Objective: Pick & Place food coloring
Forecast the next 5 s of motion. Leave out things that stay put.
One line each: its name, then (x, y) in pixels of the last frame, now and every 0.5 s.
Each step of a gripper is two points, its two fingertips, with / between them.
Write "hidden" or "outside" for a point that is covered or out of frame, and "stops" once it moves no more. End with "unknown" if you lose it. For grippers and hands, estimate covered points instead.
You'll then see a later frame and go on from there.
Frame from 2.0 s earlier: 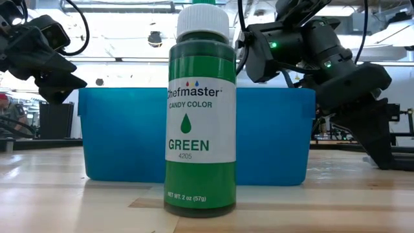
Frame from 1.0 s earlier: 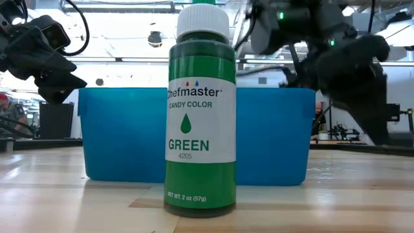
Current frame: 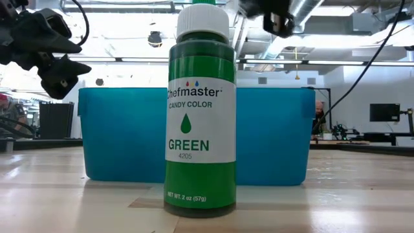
robot's right gripper: (240, 4)/(241, 13) (194, 3)/(195, 12) (205, 32)/(208, 40) (212, 63)/(216, 70) (224, 71)/(229, 76) (214, 91)/(219, 95) (207, 112)/(213, 114) (209, 119)/(215, 121) stops

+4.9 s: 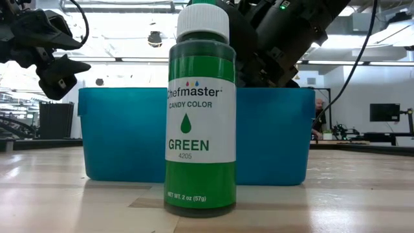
robot's left gripper: (90, 66)/(81, 48) (90, 66)/(81, 48) (90, 66)/(81, 48) (93, 60)/(85, 41) (97, 50)/(88, 31) (96, 54)/(88, 35) (99, 56)/(91, 39) (98, 59)/(91, 41) stops
robot's right gripper: (208, 120)/(216, 123) (207, 122)/(218, 125) (205, 121)/(219, 126) (196, 103)/(207, 108) (195, 35)/(204, 41) outside/(307, 1) outside outside outside outside outside

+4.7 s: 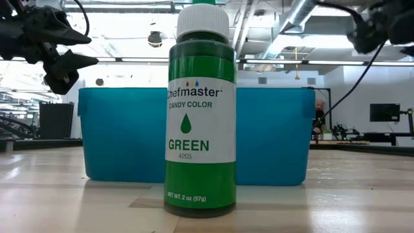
orange-red food coloring bottle: hidden hidden hidden hidden (343, 10) (269, 37) (240, 86) (236, 110) (234, 115) (234, 115) hidden
robot's left gripper: (98, 60)/(91, 42) (98, 60)/(91, 42) (98, 60)/(91, 42) (98, 60)/(91, 42) (97, 63)/(91, 46) (96, 68)/(90, 51) stops
robot's right gripper: outside outside outside outside outside/(352, 7) (259, 11)/(264, 22) (236, 69)/(240, 73) (231, 94)/(234, 95) (230, 96)/(233, 96) (229, 96)/(232, 96) (239, 112)/(242, 110)

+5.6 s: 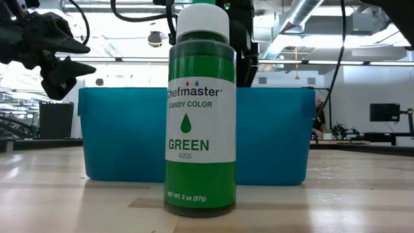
green food coloring bottle: (201, 109) (201, 109) (201, 109) (201, 109) (201, 109) (201, 109) (201, 109) (201, 109) (201, 109) (198, 108) (202, 92)
robot's left gripper: (96, 69)/(90, 52) (96, 69)/(90, 52) (96, 69)/(90, 52) (96, 69)/(90, 52) (96, 69)/(90, 52) (91, 68)/(85, 48) (88, 68)/(82, 47) (85, 78)/(80, 58) (87, 77)/(78, 60) stops
robot's right gripper: (231, 116)/(237, 112) (229, 100)/(234, 98) (223, 44)/(229, 54) outside/(223, 5) outside outside outside outside/(222, 22) outside/(213, 32) (207, 0)/(217, 53) (189, 25)/(201, 59)

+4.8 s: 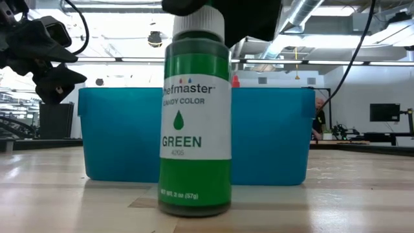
green food coloring bottle: (197, 107) (210, 69) (223, 31) (231, 14) (222, 72) (226, 112) (232, 115) (236, 119) stops
robot's left gripper: (86, 77)/(77, 61) (86, 79)/(78, 61) (86, 79)/(78, 62) (86, 79)/(78, 62) (86, 79)/(78, 62) (84, 83)/(76, 67) (84, 85)/(75, 69) (84, 85)/(75, 69) (84, 85)/(75, 69) (84, 85)/(76, 69) (87, 77)/(76, 62)
robot's right gripper: (188, 17)/(203, 61) outside/(187, 27) outside outside (217, 39)/(220, 46) (217, 90)/(221, 92) (229, 96)/(232, 97) (236, 95)/(240, 97) (230, 66)/(234, 70) outside outside

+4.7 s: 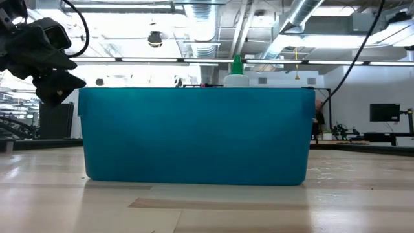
robot's left gripper: (85, 84)/(76, 68) (88, 74)/(77, 58) (100, 51)/(88, 35) (112, 49)/(102, 35) (115, 42)/(106, 29) (115, 54)/(106, 43) (116, 52)/(108, 41) (110, 87)/(103, 77) (111, 89)/(105, 81) stops
robot's right gripper: outside (271, 17)/(273, 23) (283, 24)/(286, 35) (305, 43)/(307, 55) (332, 26)/(330, 40) (330, 54)/(329, 65) (329, 67)/(329, 75) stops

